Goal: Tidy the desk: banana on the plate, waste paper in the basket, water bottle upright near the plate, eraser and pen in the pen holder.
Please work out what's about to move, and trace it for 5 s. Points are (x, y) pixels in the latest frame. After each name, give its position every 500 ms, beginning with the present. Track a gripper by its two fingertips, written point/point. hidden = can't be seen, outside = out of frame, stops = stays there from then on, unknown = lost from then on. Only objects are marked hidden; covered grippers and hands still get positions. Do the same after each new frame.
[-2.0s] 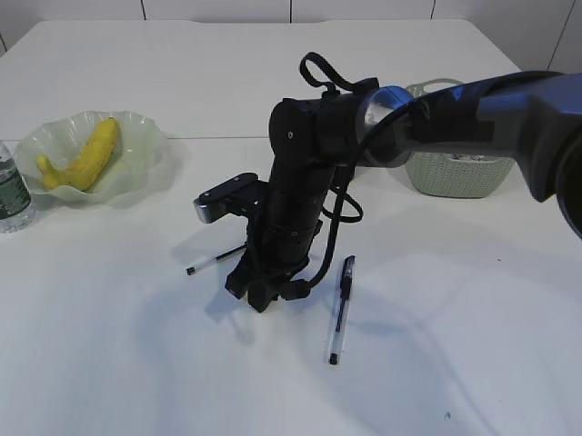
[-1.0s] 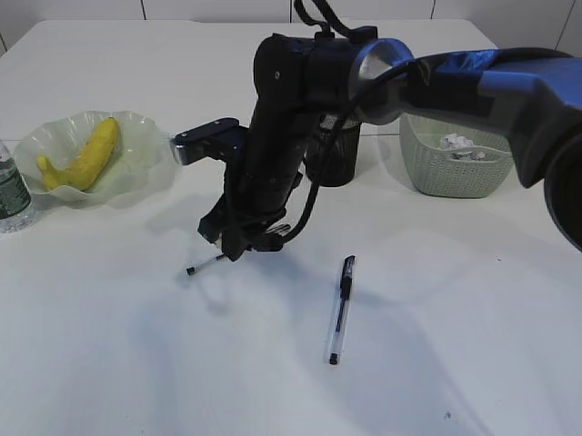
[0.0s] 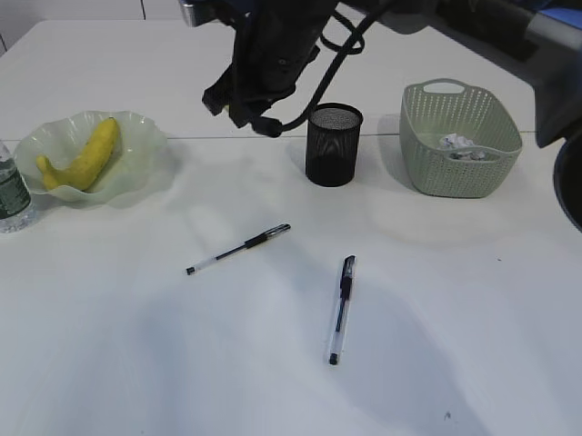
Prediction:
small pale eraser: hidden hidden hidden hidden hidden (319, 117) (319, 117) (325, 157) (326, 165) stops
robot's right gripper: (244, 118)/(255, 112) (296, 64)/(307, 60) (311, 64)/(322, 61) (327, 95)/(338, 92) (332, 107)/(342, 104) (331, 118)/(342, 115) (329, 118)/(343, 115) (326, 118)/(345, 114) (328, 70)/(349, 66) (342, 32)/(362, 30) outside

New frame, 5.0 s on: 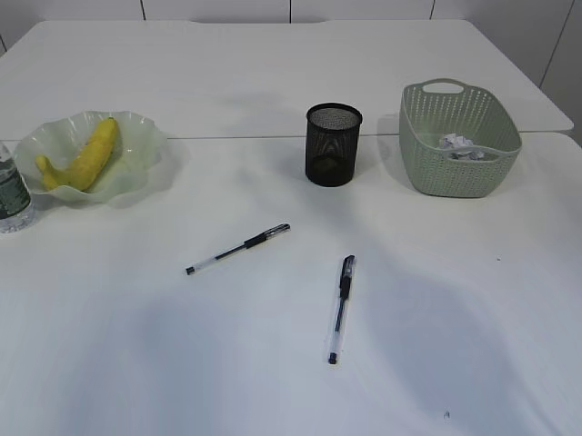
robot's right gripper: outside outside outside outside outside (553, 240)/outside (438, 247)/(464, 259) (367, 226)/(391, 236) (342, 225)/(365, 233) (336, 221)/(360, 227) (332, 230)/(357, 231)

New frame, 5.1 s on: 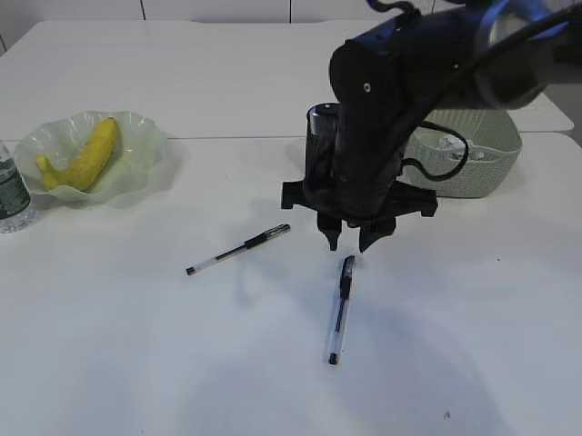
robot's right gripper: (335, 242)/(360, 243) (334, 265)/(358, 267) (323, 266)/(345, 268) (333, 261)/(356, 264) (334, 270)/(357, 273) (336, 279)/(358, 281) (336, 277)/(357, 279) (334, 272)/(354, 273) (330, 268)/(350, 270) (331, 269)/(351, 270) (339, 271)/(347, 272)

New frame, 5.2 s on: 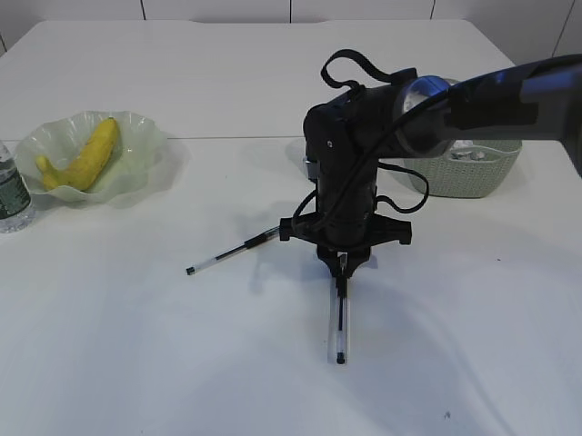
clear pen with black grip: (342, 308) (334, 272) (338, 206) (341, 140) (332, 87) (325, 75) (325, 90) (327, 102) (329, 102) (331, 107) (328, 119)
robot's right gripper: (339, 271)/(347, 272) (325, 238)/(333, 238) (333, 171)/(342, 169) (343, 89)/(351, 89) (323, 24)/(331, 23) (314, 15)/(321, 13) (323, 41)/(329, 39) (319, 50)/(325, 48) (325, 49)/(332, 47) (325, 49)/(334, 47) (328, 51)/(338, 49)

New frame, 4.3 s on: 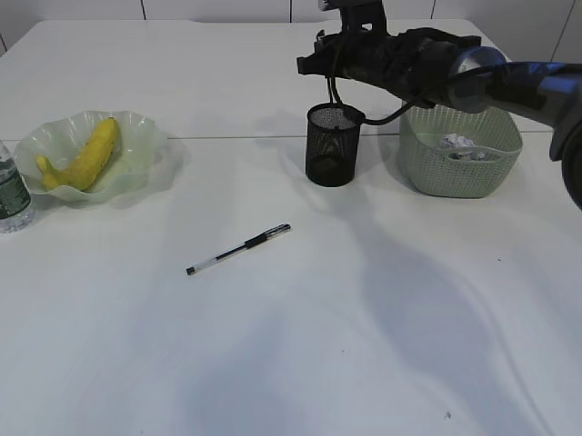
clear pen with black grip: (332, 102) (329, 114) (326, 126) (326, 138) (326, 138) (326, 138) (326, 138) hidden hidden hidden hidden
robot's right gripper: (325, 49)/(334, 47) (327, 50)/(337, 48) (330, 52)/(340, 50) (331, 23)/(342, 23) outside (342, 40)/(356, 43) (317, 105)/(331, 111) (286, 129)/(297, 139) (277, 172)/(286, 182) (277, 204)/(286, 213) (270, 200)/(279, 210)

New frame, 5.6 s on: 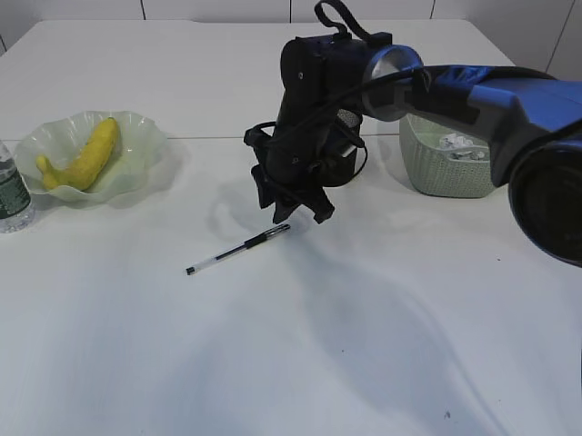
robot's right gripper: (268, 205)/(280, 218) (264, 215)/(276, 229) (263, 224)/(274, 237) (259, 217)/(270, 231) (263, 222)/(275, 236) (267, 227)/(279, 240) (267, 223)/(278, 237) (264, 224)/(275, 237) (266, 228)/(278, 241) stops

